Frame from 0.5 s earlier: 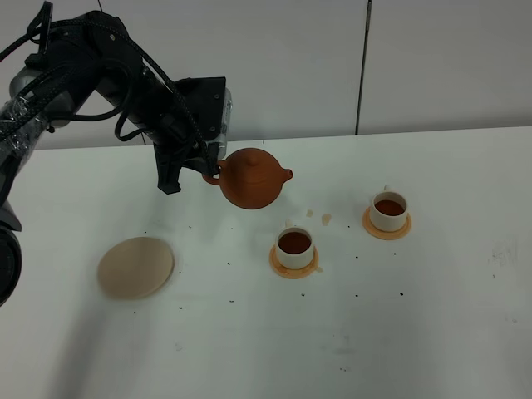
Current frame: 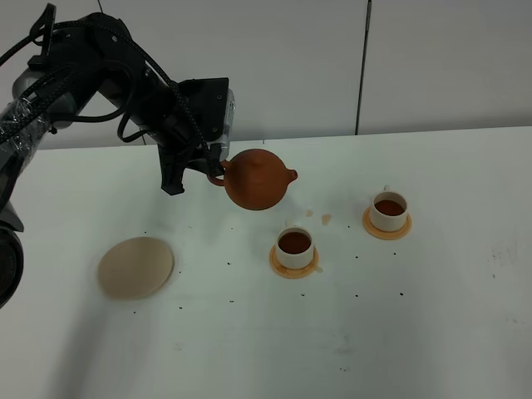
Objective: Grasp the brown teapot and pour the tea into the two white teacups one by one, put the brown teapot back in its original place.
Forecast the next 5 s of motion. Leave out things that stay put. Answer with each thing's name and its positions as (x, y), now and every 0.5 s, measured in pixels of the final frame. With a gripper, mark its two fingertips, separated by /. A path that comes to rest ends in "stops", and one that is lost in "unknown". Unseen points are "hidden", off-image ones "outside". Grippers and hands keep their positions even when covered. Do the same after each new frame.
brown teapot: (255, 179) (217, 201) (178, 222) (158, 245) (146, 247) (132, 249) (127, 262) (124, 257) (123, 254) (123, 253) (122, 258)
black robot gripper: (215, 177)/(224, 170) (176, 197)/(184, 190) (137, 217)/(145, 209) (115, 241)/(125, 234) (101, 245)/(112, 239) (87, 252)/(97, 244) (82, 267)/(91, 257) (81, 265)/(89, 253) (80, 263)/(88, 250) (79, 263)/(88, 250) (79, 268)/(88, 254)

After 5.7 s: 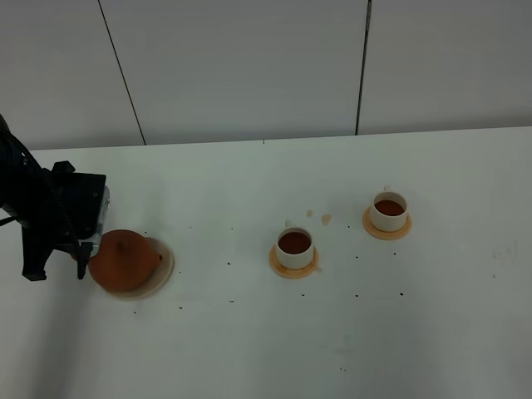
black robot gripper: (81, 271)/(88, 258) (81, 272)/(88, 258) (81, 275)/(90, 261) (80, 271)/(91, 255) (67, 254)/(78, 236) (35, 231)/(39, 204) outside outside outside outside outside

